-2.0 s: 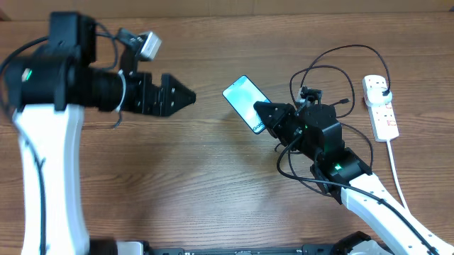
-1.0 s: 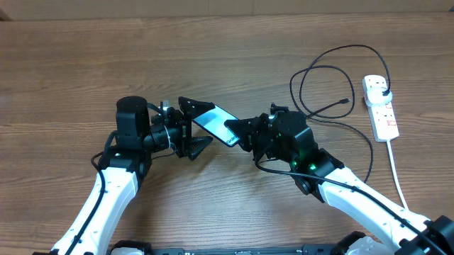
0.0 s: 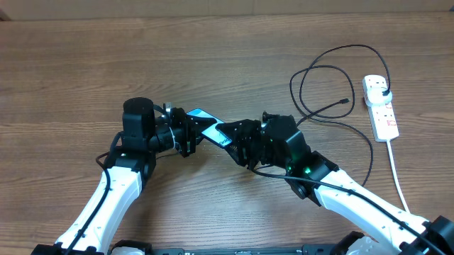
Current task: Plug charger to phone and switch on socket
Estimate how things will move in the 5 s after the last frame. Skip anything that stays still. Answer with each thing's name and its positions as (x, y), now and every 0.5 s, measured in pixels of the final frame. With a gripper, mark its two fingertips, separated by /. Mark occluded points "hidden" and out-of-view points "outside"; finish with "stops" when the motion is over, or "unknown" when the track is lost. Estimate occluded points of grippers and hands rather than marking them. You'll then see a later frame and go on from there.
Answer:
blue-screen Galaxy smartphone: (210, 128) (208, 131) (214, 110) (225, 102) (225, 103) (220, 100) (212, 93) (214, 93) stops
black charger cable: (335, 117) (335, 117) (335, 117) (335, 117) (335, 117) (330, 122) (317, 130) (310, 129) stops
robot's left gripper: (213, 121)/(213, 121) (205, 125)/(205, 125) (215, 94)/(215, 94) (228, 96)/(228, 96) (228, 96)/(228, 96) (226, 90)/(226, 89) (220, 87)/(220, 87) (226, 89)/(226, 89) stops
robot's right gripper: (219, 129)/(222, 141) (249, 124)/(272, 144) (331, 83)/(347, 104) (323, 97)/(334, 111) (323, 102)/(323, 102) (305, 108)/(305, 108) (242, 163)/(242, 163) (227, 154)/(227, 154) (230, 149)/(230, 149) stops

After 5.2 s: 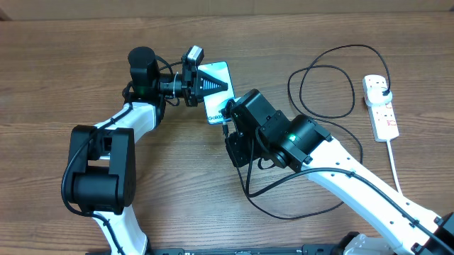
blue-screen Galaxy smartphone: (217, 92) (217, 93) (219, 93) (221, 93) (223, 94) (221, 93) (230, 91) (232, 109) (225, 119) (223, 123) (222, 126)
black charger cable: (311, 127) (311, 128) (311, 128) (312, 129) (312, 129) (312, 129) (313, 130) (313, 134) (311, 135) stops
robot's left gripper: (226, 87)/(226, 87) (226, 87)/(226, 87) (229, 88)/(229, 88) (231, 89)/(231, 88) (234, 90)/(234, 90) (233, 88)/(233, 88) (242, 88)/(242, 88) (259, 110)/(259, 110) (226, 114)/(227, 114) (223, 124)/(229, 122) (218, 122)/(231, 119)
robot's right gripper: (231, 148)/(231, 148) (232, 149)/(232, 149) (232, 149)/(232, 149) (230, 142)/(230, 141) (228, 143)/(232, 141) (228, 138)/(229, 138) (223, 134)/(239, 127) (299, 120)/(348, 114) (285, 91)/(330, 100) (316, 72)/(353, 97) (357, 54)/(388, 87)

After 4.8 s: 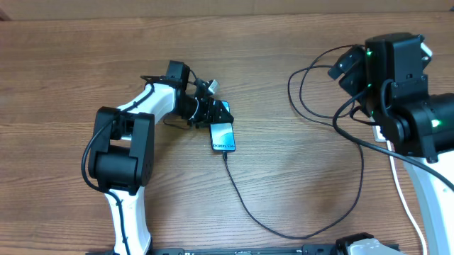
robot's left gripper: (220, 123)/(232, 119) (212, 122)/(229, 119) (189, 123)/(217, 120) (106, 62)/(155, 56) (65, 84)/(123, 76) (63, 88)/(121, 80) (74, 127)/(129, 120) (76, 138)/(130, 131) (76, 138)/(130, 131) (72, 144)/(127, 137) (28, 219)/(90, 212)
robot's right gripper: (344, 60)/(377, 91) (367, 55)/(395, 90) (424, 78)/(431, 92) (415, 93)/(415, 93) (402, 101)/(402, 101) (402, 102)/(402, 102) (401, 102)/(401, 102) (393, 104)/(393, 104) (387, 107)/(387, 107) (380, 113)/(380, 113) (373, 107)/(373, 107)

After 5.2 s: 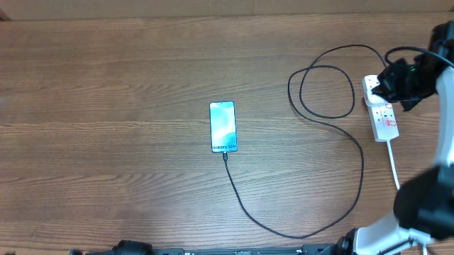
robot's left gripper: (15, 250)/(78, 245) outside outside outside stops
robot's right gripper: (376, 89)/(376, 90) (392, 84)/(392, 84) (390, 91)/(390, 91) (393, 109)/(393, 109) (373, 119)/(402, 146) (378, 123)/(411, 149) (361, 122)/(400, 134) (350, 144)/(391, 146) (342, 154)/(392, 135) (329, 148)/(372, 130) (324, 147)/(363, 131)

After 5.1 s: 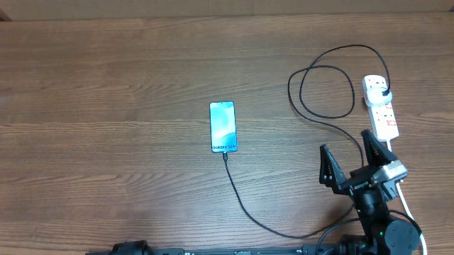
robot's left gripper: outside outside outside outside outside outside outside outside outside (78, 175)/(121, 161) (99, 152)/(137, 143)
robot's right gripper: (325, 145)/(363, 131) (328, 141)/(365, 132) (322, 144)/(356, 139) stops

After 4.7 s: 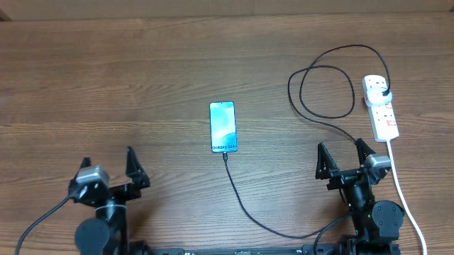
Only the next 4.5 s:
robot's left gripper: (90, 158)/(130, 147) (101, 153)/(138, 144) (103, 154)/(142, 148) stops

